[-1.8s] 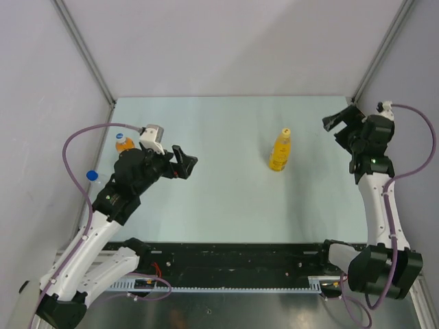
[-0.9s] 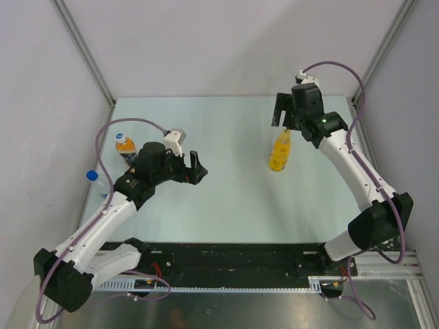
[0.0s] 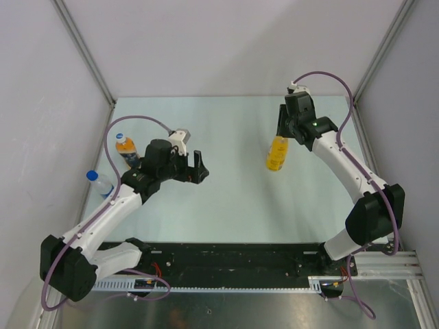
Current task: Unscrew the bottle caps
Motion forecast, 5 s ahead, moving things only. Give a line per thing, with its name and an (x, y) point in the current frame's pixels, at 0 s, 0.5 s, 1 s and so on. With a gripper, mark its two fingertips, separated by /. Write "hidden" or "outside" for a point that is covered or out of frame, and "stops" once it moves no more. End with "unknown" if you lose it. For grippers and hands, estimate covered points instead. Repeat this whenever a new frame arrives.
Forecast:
yellow juice bottle: (278, 151) (255, 148) (234, 152) (229, 153) (229, 155) (225, 151) (222, 143) (222, 137) stops
yellow bottle cap: hidden (265, 127) (256, 127) (253, 126) (252, 126) (247, 120) (240, 112) (237, 109) stops
robot's left gripper: (188, 168)/(208, 173) (187, 149)/(208, 157) (198, 149)/(214, 164) (214, 158)/(225, 174) (221, 165)/(228, 176) (219, 160)/(227, 171) (208, 154)/(220, 165) (203, 150)/(220, 160) stops
robot's right gripper: (280, 130)/(288, 130) (268, 126)/(275, 126) (251, 123)/(254, 123) (249, 122)/(251, 122) (249, 123)/(251, 123) (253, 115)/(261, 112) (259, 107)/(276, 104) (241, 108)/(259, 110) (235, 102)/(247, 104) (233, 102)/(245, 104) (232, 105)/(239, 107)

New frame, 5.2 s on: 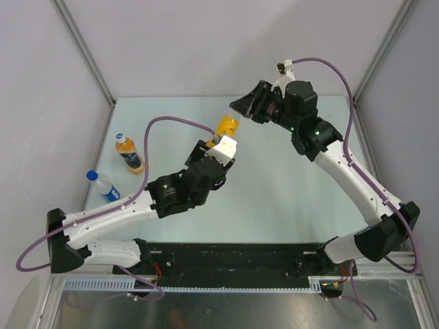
yellow juice bottle: (222, 135) (225, 137) (227, 139) (228, 139) (229, 140) (229, 140) (235, 141) (242, 149) (244, 159) (249, 176) (247, 172)
yellow bottle cap: (236, 108) (240, 110) (243, 112) (244, 113) (245, 114) (246, 115) (251, 115) (260, 118) (264, 126) (265, 136) (262, 134)
robot's left gripper: (203, 150)/(220, 160) (205, 152)/(222, 161) (207, 153)/(224, 163) (207, 153)/(224, 163) (208, 154)/(224, 164) (208, 155)/(225, 164) (215, 156)/(231, 167) (227, 158)/(241, 172) (237, 170)/(244, 186) (249, 188)/(249, 204) (248, 183)/(248, 200)
robot's right gripper: (231, 104)/(238, 107) (231, 104)/(240, 108) (234, 103)/(243, 107) (238, 103)/(243, 106) (238, 105)/(243, 108) (238, 106)/(243, 109) (243, 106)/(247, 107) (253, 108)/(255, 106) (257, 119)/(257, 114) (259, 137)/(257, 129) (267, 135)/(263, 113)

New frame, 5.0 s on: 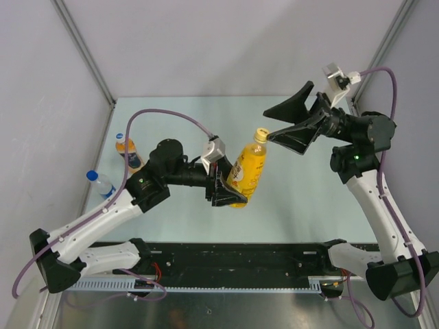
yellow juice bottle: (247, 172) (240, 162) (233, 150) (229, 138) (229, 136) (226, 135) (228, 136) (237, 141) (243, 152) (246, 168) (244, 170)
yellow bottle cap: (261, 134) (253, 125) (244, 114) (237, 108) (240, 112) (238, 111) (239, 114) (249, 117) (257, 121) (260, 129) (258, 132)
robot's left gripper: (247, 182)/(248, 199) (241, 172)/(245, 188) (228, 163)/(239, 175) (215, 154)/(230, 163) (209, 154)/(226, 163) (206, 153)/(223, 161) (208, 154)/(224, 163) (221, 157)/(236, 168) (232, 166)/(243, 179) (244, 181)/(248, 196) (242, 180)/(246, 196)
robot's right gripper: (268, 134)/(264, 112) (287, 115)/(290, 96) (271, 95)/(280, 97) (238, 96)/(256, 99) (229, 104)/(247, 107) (233, 106)/(242, 107) (235, 108)/(241, 109) (247, 109)/(251, 108) (253, 116)/(254, 112) (257, 132)/(256, 126) (258, 135)/(255, 115)

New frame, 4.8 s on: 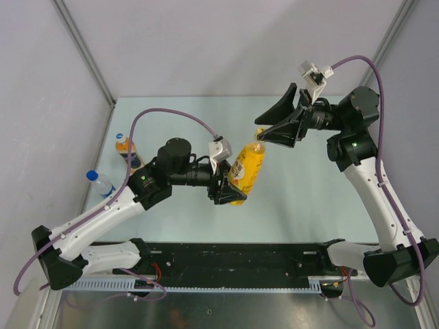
yellow juice bottle: (246, 171) (240, 166) (233, 154) (226, 145) (225, 140) (227, 140) (227, 140) (228, 140) (229, 141) (235, 141) (246, 150)
yellow bottle cap: (261, 133) (253, 128) (242, 117) (235, 117) (235, 118) (239, 120) (239, 121) (240, 122) (242, 123) (247, 122) (256, 123)
robot's left gripper: (243, 181)/(247, 196) (238, 175)/(242, 191) (229, 165)/(238, 178) (211, 159)/(226, 168) (207, 162)/(222, 170) (206, 158)/(221, 168) (204, 159)/(219, 168) (204, 158)/(219, 167) (205, 158)/(220, 168) (213, 160)/(227, 170) (234, 165)/(246, 178)
robot's right gripper: (258, 135)/(255, 121) (258, 132)/(257, 112) (260, 118)/(264, 100) (245, 102)/(263, 99) (234, 108)/(253, 109) (233, 111)/(247, 112) (235, 114)/(243, 114) (235, 116)/(246, 117) (239, 117)/(244, 118) (243, 116)/(247, 117) (251, 118)/(253, 115)

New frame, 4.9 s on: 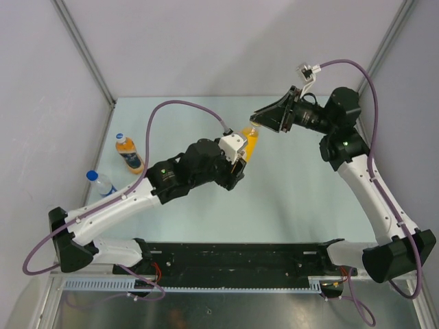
yellow juice bottle: (245, 147) (252, 173) (255, 183) (253, 182) (245, 172) (234, 159) (230, 156) (227, 157) (231, 165) (235, 171) (236, 173)
yellow bottle cap: (256, 123) (258, 128) (260, 126) (262, 109) hidden hidden (277, 155) (277, 155) (277, 155) hidden (277, 155)
robot's left gripper: (231, 163)/(244, 176) (249, 181)/(255, 197) (253, 191)/(255, 208) (248, 189)/(252, 206) (237, 179)/(246, 194) (226, 169)/(238, 181) (221, 169)/(234, 179) (220, 169)/(233, 179) (228, 174)/(237, 187) (234, 181)/(242, 194) (235, 183)/(242, 196)
robot's right gripper: (251, 117)/(253, 114) (255, 135)/(254, 128) (256, 131)/(254, 124) (259, 109)/(261, 106) (263, 137)/(268, 137) (267, 161)/(273, 162) (261, 156)/(278, 160) (261, 138)/(274, 139) (260, 136)/(262, 126) (244, 145)/(242, 130) (234, 142)/(234, 139)

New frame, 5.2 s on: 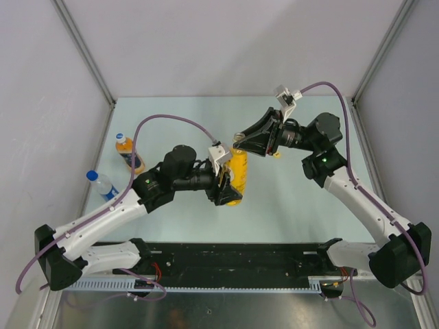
yellow juice bottle: (236, 173) (236, 172) (241, 159) (261, 140) (277, 125) (285, 126) stops
robot's left gripper: (235, 183)/(242, 196) (223, 170)/(238, 188) (210, 163)/(229, 179) (212, 164)/(231, 180) (212, 164)/(231, 180) (213, 165)/(231, 181) (213, 165)/(231, 181) (212, 164)/(231, 180) (195, 149)/(219, 159) (165, 140)/(191, 143) (121, 139)/(149, 134)
robot's right gripper: (234, 143)/(234, 138) (234, 142)/(235, 138) (241, 131)/(245, 128) (263, 113)/(270, 112) (281, 98)/(288, 98) (288, 104)/(294, 104) (281, 110)/(298, 108) (284, 96)/(308, 94) (287, 95)/(308, 97) (250, 126)/(267, 126) (235, 151)/(252, 152)

